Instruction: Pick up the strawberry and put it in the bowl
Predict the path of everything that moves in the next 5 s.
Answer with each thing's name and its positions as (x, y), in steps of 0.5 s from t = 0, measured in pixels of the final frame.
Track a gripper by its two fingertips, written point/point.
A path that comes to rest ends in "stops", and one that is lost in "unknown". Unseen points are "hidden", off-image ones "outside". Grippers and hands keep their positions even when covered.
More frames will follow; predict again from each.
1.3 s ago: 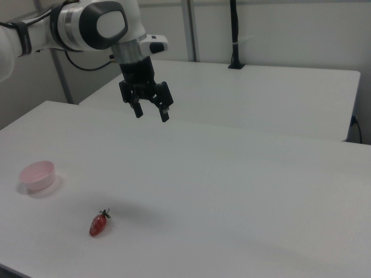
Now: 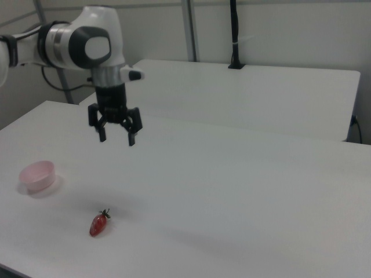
red strawberry: (99, 224) (99, 224) (98, 225) (94, 228) (90, 231) (90, 233) (87, 224) (79, 194) (71, 164) (39, 162) (36, 172)
gripper: (132, 145)/(106, 142) (111, 185)/(83, 182) (104, 212)/(81, 211) (106, 223)/(88, 223) (103, 225)/(94, 226) (101, 227)/(96, 227) (97, 227)/(96, 227) (102, 198)/(101, 198) (86, 158)/(85, 158) (44, 153)/(44, 153) (45, 154)/(36, 151)

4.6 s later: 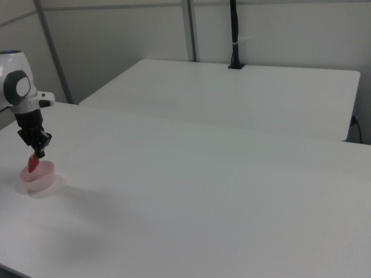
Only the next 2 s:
red strawberry: (34, 163) (37, 174) stops
gripper: (42, 156)/(42, 156) (46, 151)/(34, 148) (111, 117)/(89, 113) (131, 124)/(108, 119) (131, 124)/(108, 119)

